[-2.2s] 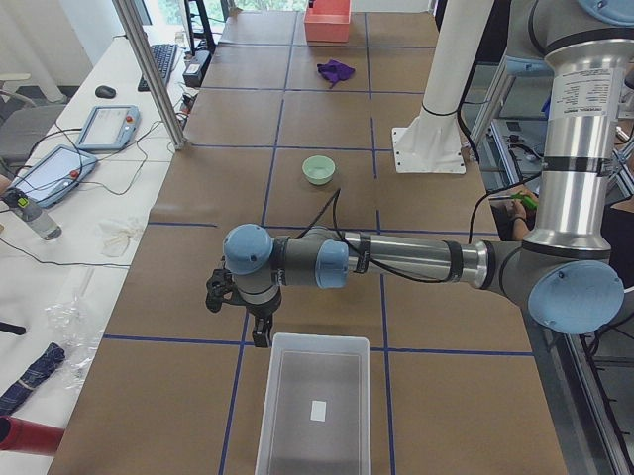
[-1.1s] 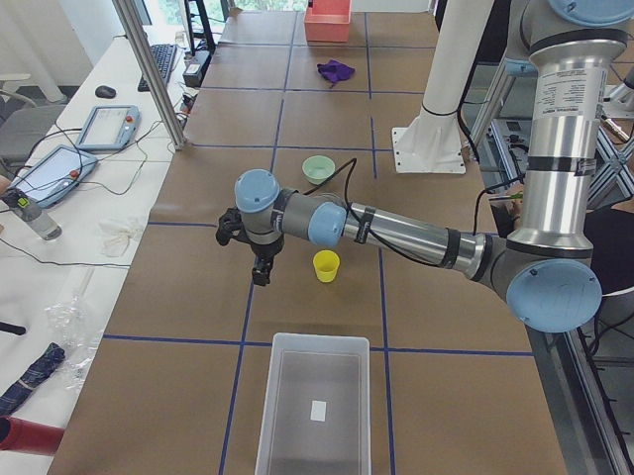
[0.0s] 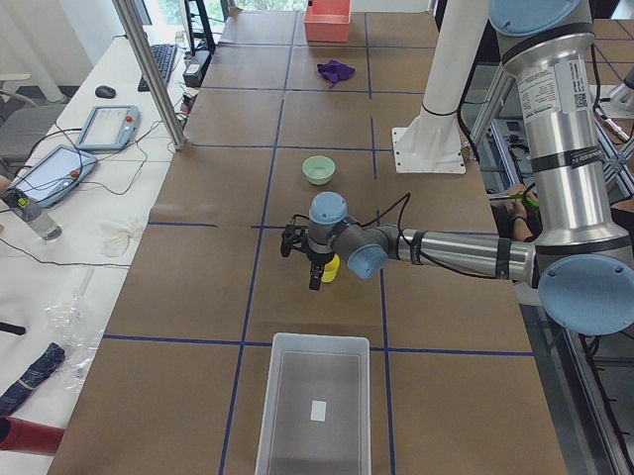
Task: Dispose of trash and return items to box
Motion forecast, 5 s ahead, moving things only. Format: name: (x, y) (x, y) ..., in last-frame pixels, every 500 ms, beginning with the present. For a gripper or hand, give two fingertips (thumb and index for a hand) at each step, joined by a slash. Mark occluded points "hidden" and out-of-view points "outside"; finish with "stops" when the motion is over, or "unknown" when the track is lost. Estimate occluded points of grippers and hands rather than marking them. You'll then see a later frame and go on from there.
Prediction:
yellow cup: (326, 265) (326, 265) (326, 261) (326, 256) (324, 251) (313, 243) (298, 242) (278, 248) (258, 255) (251, 275) (248, 300)
robot's left gripper: (314, 289)/(319, 262) (317, 290)/(323, 264) (322, 287)/(328, 263) (324, 275)/(325, 271) (325, 257)/(325, 256) (319, 250)/(319, 249) (289, 241)/(289, 240) (262, 240)/(263, 240) (249, 259)/(250, 258) (242, 280)/(242, 279) (238, 304)/(239, 303)
robot's right gripper: (311, 7)/(313, 0) (311, 7)/(312, 0) (311, 7)/(313, 0) (308, 5)/outside (309, 12)/(311, 5) (310, 25)/(312, 19) (316, 50)/(317, 43) (325, 65)/(325, 57) (332, 74)/(332, 65) (336, 76)/(336, 68) (338, 70)/(338, 69)

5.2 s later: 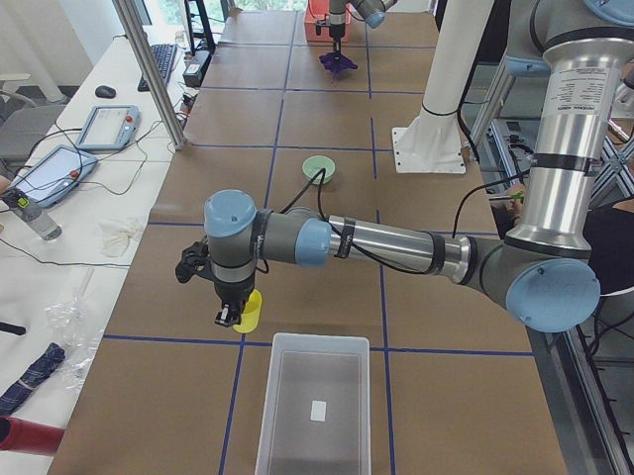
yellow cup: (247, 311) (269, 330) (291, 349) (314, 368) (317, 365) stops
purple cloth: (338, 63) (332, 48) (327, 33) (321, 18) (319, 11) (318, 7) (319, 6) (321, 3) (323, 3) (324, 11) (325, 18)
robot's left gripper: (237, 319)/(238, 318) (275, 363)/(276, 362) (301, 381)/(301, 380) (311, 379)/(311, 378) (315, 373)/(316, 371) (305, 373)/(314, 352) (275, 369)/(292, 335) (265, 319)/(276, 286) (264, 252)/(273, 223) (277, 223)/(282, 196) (294, 208)/(296, 181)
robot's right gripper: (337, 66)/(337, 65) (331, 47)/(331, 46) (323, 29)/(323, 29) (318, 15)/(318, 15) (316, 7)/(316, 7) (315, 5)/(316, 5) (315, 5)/(315, 4) outside outside (319, 3)/(319, 2) (325, 8)/(325, 2)

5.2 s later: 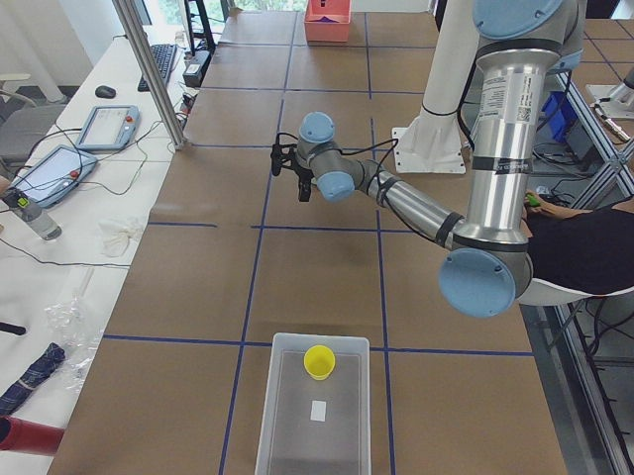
light green bowl: hidden hidden (318, 169) (318, 169) (319, 168) (318, 161) (311, 151) (296, 162) (282, 174) (273, 230) (267, 300)
human hand on the right: (529, 203)/(520, 195) (524, 200)/(513, 194) stops
robot's left gripper: (300, 200)/(301, 175) (318, 184)/(315, 161) (323, 181)/(320, 161) (322, 187)/(319, 170) (323, 187)/(321, 178) (323, 171)/(323, 171) (305, 164)/(305, 164) (288, 176)/(288, 176) (273, 198)/(273, 197) (256, 257)/(256, 256) (249, 341)/(249, 341)
robot's right gripper: (324, 8)/outside (319, 5)/outside (316, 7)/(317, 0) (313, 12)/(314, 5) (313, 13)/(313, 6) (312, 13)/(312, 5) (313, 13)/(313, 5) (314, 11)/(315, 4) (317, 7)/outside (318, 2)/outside (318, 1)/outside

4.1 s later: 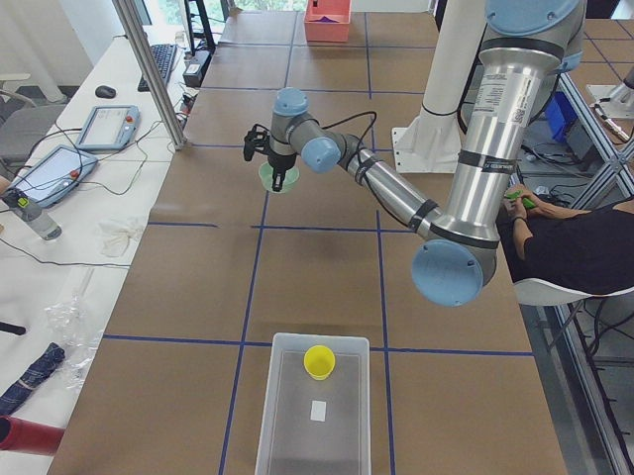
light green bowl: (278, 176) (272, 246) (266, 316) (285, 381) (310, 426) (312, 440) stops
robot's left gripper: (268, 207)/(268, 206) (252, 276)/(252, 275) (252, 359)/(253, 358) (286, 421)/(286, 420) (302, 443)/(302, 440) (290, 454)/(298, 419) (255, 410)/(265, 368) (244, 358)/(256, 321) (253, 342)/(263, 307) (251, 338)/(261, 303) (253, 344)/(261, 308)

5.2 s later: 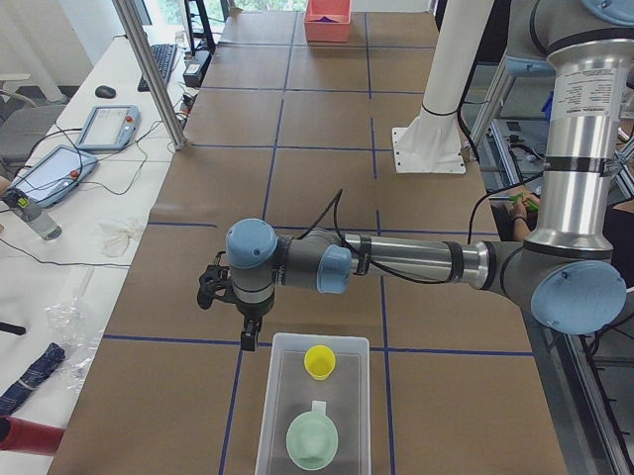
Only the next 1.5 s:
robot's left gripper: (253, 344)/(262, 309) (259, 353)/(266, 317) stops

